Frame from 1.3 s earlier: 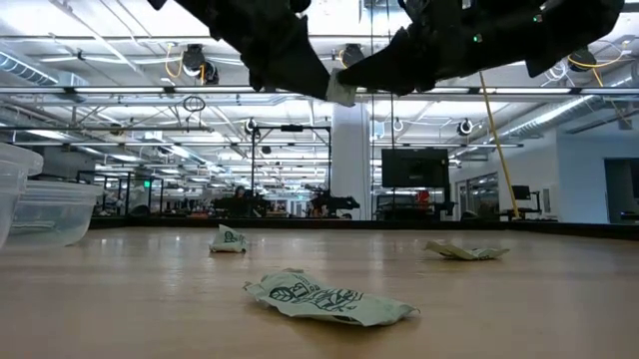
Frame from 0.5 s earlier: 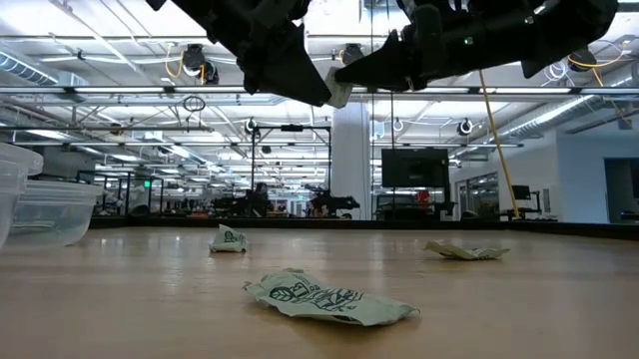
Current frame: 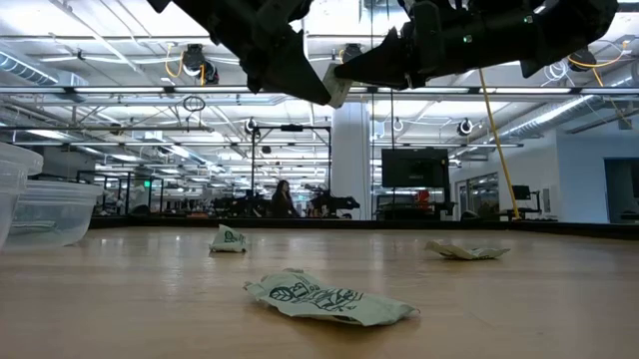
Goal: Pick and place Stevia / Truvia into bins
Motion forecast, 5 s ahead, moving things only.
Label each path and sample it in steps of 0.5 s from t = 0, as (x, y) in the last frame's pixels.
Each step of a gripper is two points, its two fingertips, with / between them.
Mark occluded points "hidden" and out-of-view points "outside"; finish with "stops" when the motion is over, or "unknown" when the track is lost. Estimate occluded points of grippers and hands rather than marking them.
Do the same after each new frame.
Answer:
pale green sweetener packet: (229, 240) (229, 240) (229, 240) (229, 240) (229, 240) (229, 240) (229, 240) (229, 240) (229, 240) (187, 210) (135, 172)
robot's left gripper: (327, 99)/(328, 99) (310, 109)/(311, 109) outside outside outside (83, 65)/(80, 60) (230, 131)/(230, 130) (227, 188)/(231, 182) (215, 236)/(225, 231) (231, 231)/(236, 228) (224, 214)/(225, 214)
robot's right gripper: (336, 73)/(336, 73) (343, 99)/(344, 101) (360, 133)/(359, 132) (361, 134)/(360, 134) (361, 134)/(360, 134) (413, 173)/(400, 178) (428, 196)/(415, 196) stops

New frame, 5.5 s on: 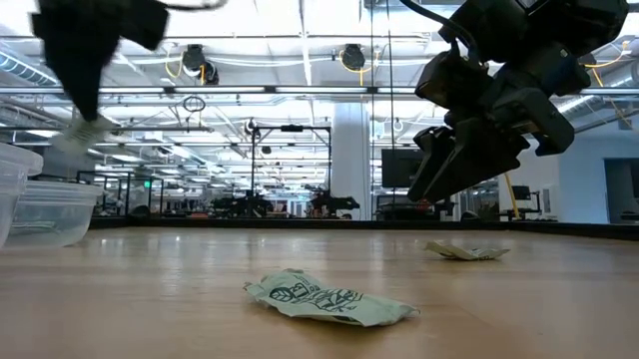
pale green sweetener packet: (83, 134) (62, 149) (33, 206) (27, 221) stops
pale green sweetener packet: (465, 251) (465, 251) (465, 251) (465, 251) (465, 251) (465, 251) (465, 251) (450, 226) (372, 107) (340, 58) (335, 42)
robot's left gripper: (93, 122)/(93, 122) (59, 126)/(59, 125) (26, 183)/(26, 183) (42, 183)/(42, 184) (156, 116)/(158, 114) (221, 86)/(224, 82) (222, 84)/(225, 81) (223, 84)/(226, 81) (224, 84)/(227, 81) (267, 78)/(265, 75) (291, 89)/(291, 86)
robot's right gripper: (429, 198)/(415, 196) (429, 198)/(415, 196) (429, 198)/(415, 196) (429, 197)/(414, 196) (453, 177)/(428, 181) (446, 192)/(419, 191) (448, 261)/(423, 252) (424, 259)/(422, 258) (320, 121)/(320, 121) (311, 50)/(311, 50) (313, 22)/(313, 22)

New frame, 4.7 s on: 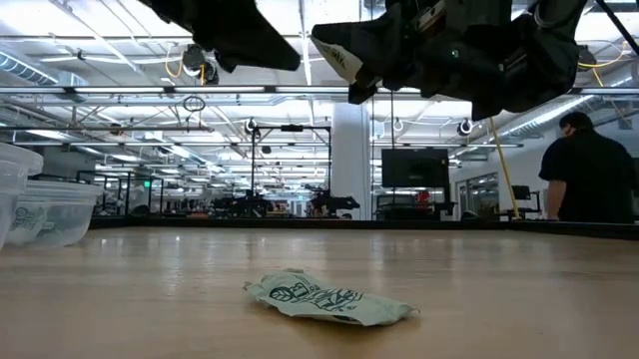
pale green sweetener packet: (339, 57) (332, 32) (326, 8) (326, 8) (327, 8) (328, 10) (323, 21) (239, 31) (52, 20) hidden hidden
robot's left gripper: (297, 63)/(297, 59) (303, 76)/(303, 73) (315, 55)/(312, 46) (325, 24)/(318, 4) (325, 13)/outside (325, 11)/(321, 4) (322, 17)/(322, 17) (274, 84)/(274, 84) (51, 22)/(50, 21) outside outside
robot's right gripper: (312, 42)/(312, 42) outside outside outside outside outside outside outside (331, 87)/(326, 93) (334, 99)/(330, 104) (334, 91)/(330, 97)

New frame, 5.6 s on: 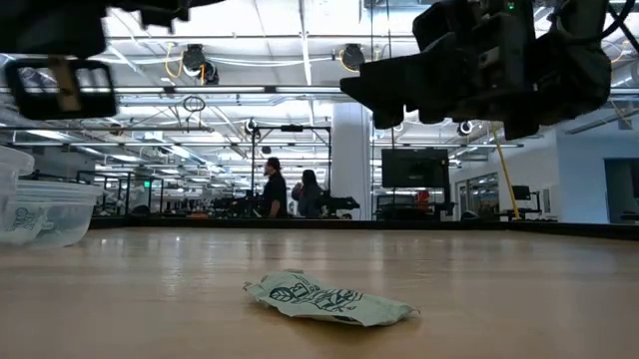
pale green sweetener packet: (327, 300) (327, 300) (327, 300) (327, 300) (323, 302) (297, 276) (275, 248) (180, 141) hidden hidden hidden
robot's left gripper: outside (227, 104)/(223, 93) (306, 144)/(300, 133) (352, 206)/(320, 177) (304, 270)/(263, 269) (288, 281)/(283, 281) (283, 207)/(282, 207) (228, 141)/(227, 141) outside outside outside
robot's right gripper: (357, 79)/(341, 90) (427, 88)/(405, 95) (471, 106)/(444, 113) (470, 103)/(443, 110) (471, 101)/(444, 108) (470, 100)/(443, 107) (471, 101)/(444, 108) (473, 105)/(445, 111) (470, 99)/(443, 106) (468, 96)/(441, 104) (535, 71)/(488, 89)

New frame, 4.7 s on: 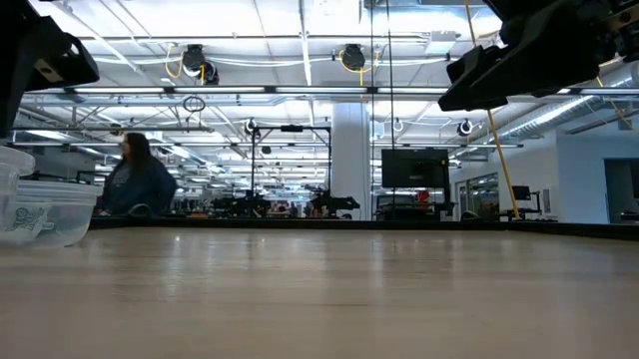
pale green sweetener packet: hidden hidden hidden hidden hidden hidden (605, 266) (527, 259) (429, 221) (344, 150) (329, 114)
robot's left gripper: outside outside outside outside outside outside outside (258, 39)/(257, 32) (273, 58)/(273, 53) (279, 86)/(280, 83) (299, 93)/(301, 90)
robot's right gripper: (471, 96)/(444, 106) (627, 62)/(549, 93) outside outside outside outside outside/(619, 293) (522, 291)/(502, 281) (435, 251)/(435, 251) (334, 146)/(334, 146) (327, 115)/(327, 114)

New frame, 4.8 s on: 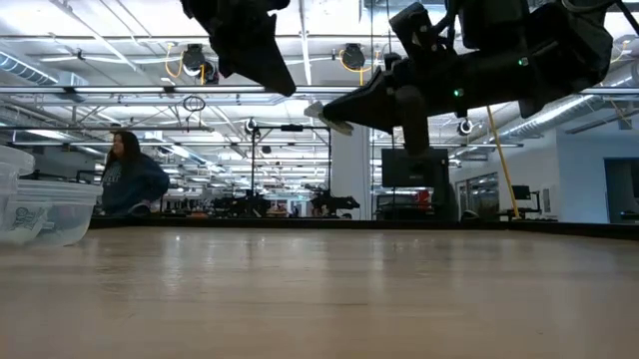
pale green sweetener packet: (329, 118) (329, 109) (329, 101) (331, 87) (332, 77) (330, 81) (286, 107) (114, 131) (51, 177) (29, 217) (29, 217)
robot's left gripper: (292, 94)/(294, 92) (298, 101)/(305, 94) (313, 92)/(322, 79) (313, 91)/(321, 80) (313, 90)/(320, 80) (316, 85)/(317, 84) (291, 101)/(291, 101) (99, 133)/(99, 133) (15, 134)/(14, 134) (45, 154)/(44, 156) (109, 142)/(110, 143)
robot's right gripper: (326, 116)/(326, 116) (328, 106)/(328, 106) (327, 89)/(327, 89) (328, 82)/(328, 82) (324, 72)/(324, 72) (324, 74)/(325, 73) (326, 101)/(330, 92) (341, 147)/(344, 136) (338, 139)/(342, 128) (338, 140)/(342, 129) (360, 103)/(369, 93)

